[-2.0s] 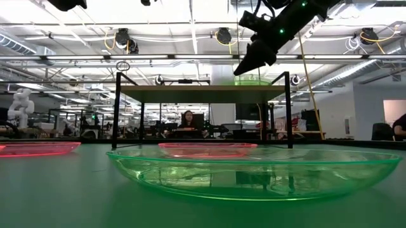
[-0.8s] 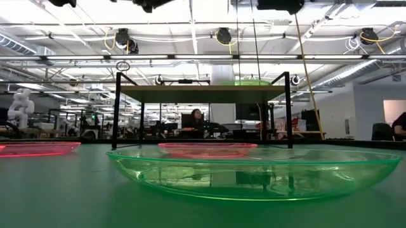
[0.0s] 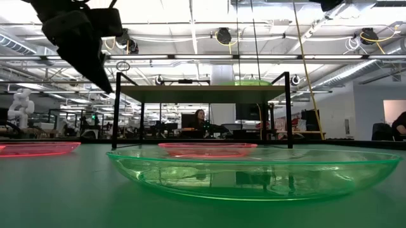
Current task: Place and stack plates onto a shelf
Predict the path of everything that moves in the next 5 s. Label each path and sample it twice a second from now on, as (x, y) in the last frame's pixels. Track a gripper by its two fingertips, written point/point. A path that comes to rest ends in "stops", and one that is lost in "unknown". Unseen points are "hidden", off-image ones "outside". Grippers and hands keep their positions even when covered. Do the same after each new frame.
translucent pink plate: (33, 149) (33, 149) (33, 149) (33, 149) (33, 149) (33, 149) (33, 149) (33, 149) (38, 145) (59, 123) (121, 62)
robot's left gripper: (111, 93)/(109, 90) (83, 90)/(78, 90) (54, 96)/(43, 96) (46, 99)/(33, 100) (33, 116)/(18, 118) (43, 95)/(30, 91) (34, 113)/(22, 110) (16, 143)/outside (13, 155)/(4, 160) (36, 126)/(35, 126) (100, 44)/(100, 44)

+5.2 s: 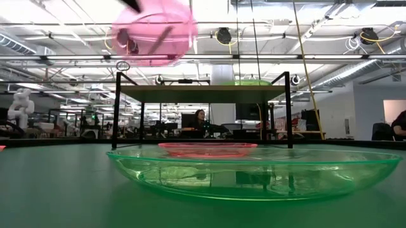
translucent pink plate: (154, 30) (219, 46) (234, 70) (240, 80) (242, 82) stops
robot's left gripper: (142, 14)/(142, 14) (212, 46)/(212, 46) (227, 75)/(227, 77) (232, 69)/(230, 73) (228, 51)/(228, 58) (217, 20)/(219, 22) (181, 16)/(183, 12) (166, 17)/(166, 10) (166, 17)/(166, 12) (166, 19)/(167, 14) (166, 21)/(167, 16)
robot's right gripper: outside outside outside outside outside outside outside outside outside/(276, 3) (271, 18)/(271, 21) (281, 37)/(280, 42)

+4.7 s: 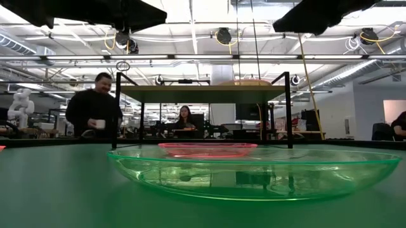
translucent pink plate: (207, 150) (207, 150) (207, 150) (207, 150) (207, 150) (207, 150) (207, 150) (207, 150) (233, 148) (220, 88) (204, 40)
robot's left gripper: (166, 19)/(167, 14) (166, 22)/(167, 17) (166, 20)/(167, 14) (164, 24)/(167, 21) (164, 24)/(166, 19) (164, 20)/(166, 15) (164, 18)/(166, 12) (163, 7)/outside (163, 7)/outside outside outside
robot's right gripper: (274, 26)/(274, 30) (284, 41)/(282, 46) (289, 44)/(286, 49) (291, 48)/(288, 53) (268, 101)/(263, 99) (264, 115)/(258, 111) (255, 145)/(247, 138) (248, 159)/(242, 151) (242, 153)/(242, 153) (234, 106)/(234, 106) (207, 25)/(207, 25)

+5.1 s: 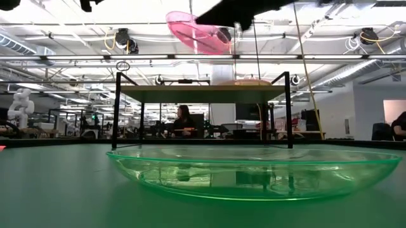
translucent pink plate: (199, 34) (183, 64) (179, 79) (178, 81) (180, 84) stops
translucent orange plate: (1, 148) (1, 148) (1, 148) (1, 148) (1, 148) (1, 148) (1, 148) (1, 148) (1, 148) (2, 148) (14, 144)
robot's left gripper: outside outside (130, 1)/outside (131, 5)/outside (130, 18)/(130, 10) (132, 46)/(127, 39) (80, 98)/(66, 90) (16, 116)/outside outside outside (0, 130)/outside
robot's right gripper: (197, 21)/(197, 21) (176, 51)/(176, 51) (171, 73)/(171, 73) (168, 67)/(170, 65) (185, 14)/(187, 15) outside/(237, 5) outside stops

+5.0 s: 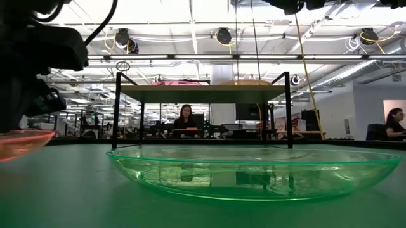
translucent orange plate: (14, 144) (35, 139) (65, 141) (63, 153) (63, 153) (66, 152) (79, 145) (101, 103) (154, 56) (177, 67) (178, 78)
robot's left gripper: (0, 130)/outside (54, 116)/(54, 116) (92, 120)/(91, 120) (86, 117)/(75, 114) (41, 95)/(0, 97) (22, 141)/outside (22, 167)/outside (66, 94)/(65, 95) (145, 52)/(145, 52) (170, 71)/(169, 71) (168, 80)/(167, 81)
robot's right gripper: outside outside outside outside outside/(251, 1) outside/(251, 0) outside/(251, 1) outside/(251, 0) outside outside/(251, 2) outside/(251, 3)

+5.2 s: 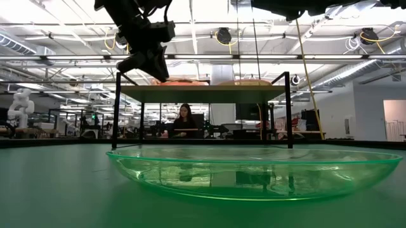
translucent pink plate: hidden hidden hidden hidden hidden hidden hidden (228, 8) (199, 33) (180, 60) (181, 77)
robot's left gripper: (169, 79)/(166, 82) (168, 34)/(167, 38) outside outside outside outside outside (148, 23)/(151, 21) (143, 31)/(146, 29) (124, 41)/(127, 40) (125, 41)/(127, 39)
robot's right gripper: outside/(251, 3) outside outside outside outside outside outside (287, 40)/(287, 40) (216, 47)/(216, 47) (195, 68)/(195, 68) (201, 74)/(201, 76)

